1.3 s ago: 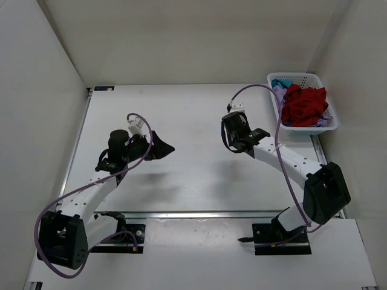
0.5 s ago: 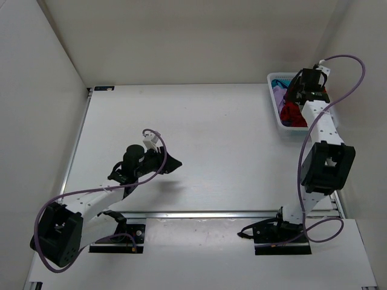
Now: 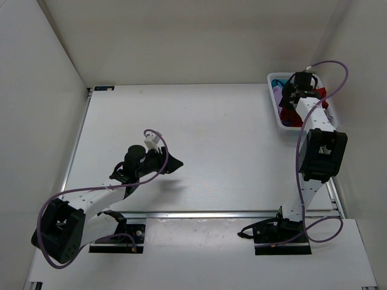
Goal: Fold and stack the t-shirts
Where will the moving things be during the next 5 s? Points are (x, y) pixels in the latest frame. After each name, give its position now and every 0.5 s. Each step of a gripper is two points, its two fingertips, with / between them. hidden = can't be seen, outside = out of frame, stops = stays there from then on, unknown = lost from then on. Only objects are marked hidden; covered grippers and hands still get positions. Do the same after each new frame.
red t-shirt: (305, 106) (270, 107) (235, 108) (205, 117) (203, 167) (203, 168) (203, 168) (200, 164) (188, 144) (187, 145) (188, 147)
robot's left gripper: (177, 162)/(183, 163) (176, 161)/(182, 162) (175, 160)/(181, 160) (162, 149)/(168, 147) (155, 154)/(161, 152) (152, 177)/(160, 174) (158, 173)/(158, 172) (157, 156)/(157, 156) (148, 114)/(148, 114) (134, 119)/(140, 111) (123, 157)/(127, 153)
robot's right gripper: (285, 106)/(294, 109) (291, 109)/(291, 109) (286, 37)/(286, 37) (266, 27)/(267, 27) (247, 105)/(250, 106) (207, 139)/(208, 139) (186, 169)/(195, 165) (184, 163)/(185, 162) (207, 145)/(207, 145) (226, 190)/(236, 186) (232, 174)/(232, 174)

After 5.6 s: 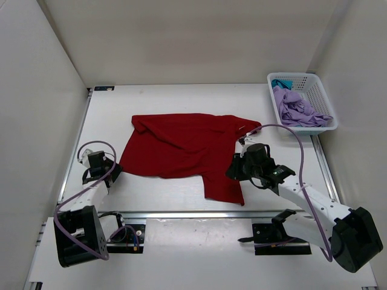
red t-shirt: (188, 147) (188, 147) (190, 146) (188, 146) (189, 146) (189, 142) (190, 137) (192, 136) (199, 140) (197, 132) (194, 126)
robot's left gripper: (116, 175)/(121, 167) (122, 168)/(122, 167) (117, 145)/(117, 145) (120, 141)/(120, 141) (123, 139)/(123, 139) (121, 131)/(121, 131) (119, 126)/(119, 126) (123, 122)/(123, 122) (122, 123)/(122, 123) (118, 128)/(118, 128) (120, 125)/(120, 125)
robot's right gripper: (225, 174)/(227, 174) (223, 174)/(227, 173) (238, 174)/(244, 175) (227, 148)/(233, 149) (231, 139)/(231, 140) (232, 138)/(232, 138) (215, 107)/(215, 107) (255, 122)/(255, 122) (239, 108)/(239, 108) (218, 92)/(218, 92) (227, 125)/(229, 125)

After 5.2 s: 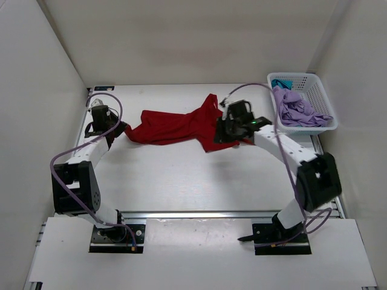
red t-shirt: (193, 126) (193, 126) (191, 131) (186, 137) (187, 138) (188, 138) (189, 138) (194, 140) (204, 135) (202, 137) (195, 114)
robot's left gripper: (125, 125)/(125, 125) (131, 126)/(131, 126) (131, 125)/(131, 125) (129, 126)/(129, 126) (130, 126)/(130, 126) (133, 128)/(133, 128) (134, 127)/(134, 127) (135, 128)/(135, 128) (120, 92)/(120, 92) (102, 67)/(102, 67) (130, 93)/(130, 93)
robot's right gripper: (214, 141)/(216, 141) (203, 149)/(211, 147) (208, 149)/(208, 149) (182, 163)/(186, 161) (217, 161)/(221, 161) (212, 167)/(217, 168) (212, 165)/(216, 166) (218, 166)/(218, 166) (254, 94)/(254, 94) (298, 36)/(298, 36) (243, 71)/(243, 71)

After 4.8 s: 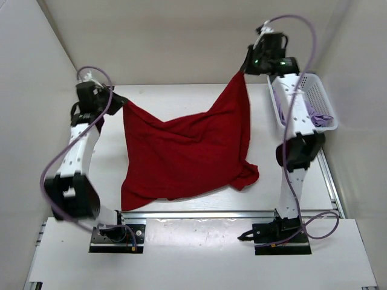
red t-shirt: (189, 151) (204, 64) (190, 102) (188, 143) (190, 147) (190, 142) (190, 135) stops
robot's left gripper: (126, 99)/(126, 99) (93, 36)/(93, 36) (109, 88)/(109, 88) (120, 161)/(120, 161) (120, 154)/(120, 154) (121, 145)/(121, 145) (123, 130)/(123, 130) (122, 137)/(125, 132) (115, 154)/(119, 148) (121, 152)/(122, 151) (124, 150)/(124, 150)
robot's right gripper: (242, 68)/(242, 68) outside (276, 82)/(276, 82) (248, 181)/(248, 181) (248, 193)/(248, 193) (252, 153)/(252, 153) (250, 133)/(250, 133) (251, 124)/(251, 125) (249, 142)/(249, 142) (249, 164)/(256, 167) (252, 169)/(253, 170)

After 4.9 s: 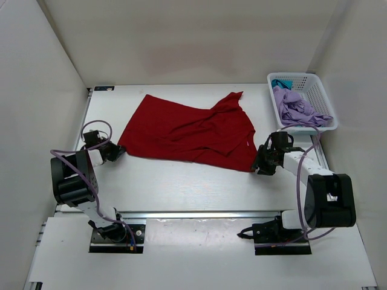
red t-shirt: (190, 133) (193, 136) (193, 144) (193, 149) (193, 149) (193, 149) (193, 149) (193, 149) (193, 150) (192, 157) (192, 157)
robot's left gripper: (124, 150)/(124, 150) (119, 155)/(119, 155) (117, 174)/(117, 174) (117, 169)/(123, 162) (161, 162)/(166, 161) (152, 167)/(157, 165) (154, 166)/(158, 164) (158, 167)/(162, 165) (157, 172)/(161, 171) (150, 164)/(156, 161) (134, 121)/(141, 115)
robot's right gripper: (251, 169)/(256, 171) (261, 172)/(261, 172) (262, 180)/(262, 180) (259, 171)/(261, 172) (232, 164)/(239, 166) (231, 166)/(234, 167) (222, 150)/(222, 150) (210, 143)/(213, 144) (217, 175)/(217, 175) (220, 164)/(221, 164) (219, 162)/(219, 162)

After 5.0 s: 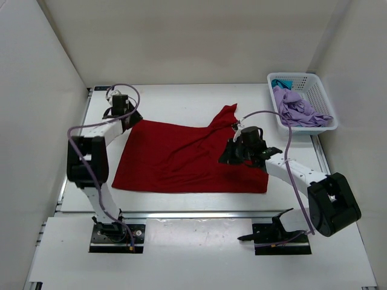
robot's left gripper: (134, 122)/(141, 117) (133, 118)/(141, 114) (132, 118)/(140, 115) (136, 116)/(141, 115) (133, 119)/(138, 117) (136, 119)/(136, 119) (123, 120)/(123, 120) (122, 123)/(122, 123) (123, 121)/(123, 121) stops
robot's right gripper: (218, 161)/(218, 161) (223, 164)/(223, 164) (225, 158)/(226, 158) (231, 148)/(231, 148) (228, 150)/(229, 150) (230, 145)/(232, 145) (237, 114)/(242, 117) (233, 102)/(238, 105) (235, 103)/(237, 104) stops

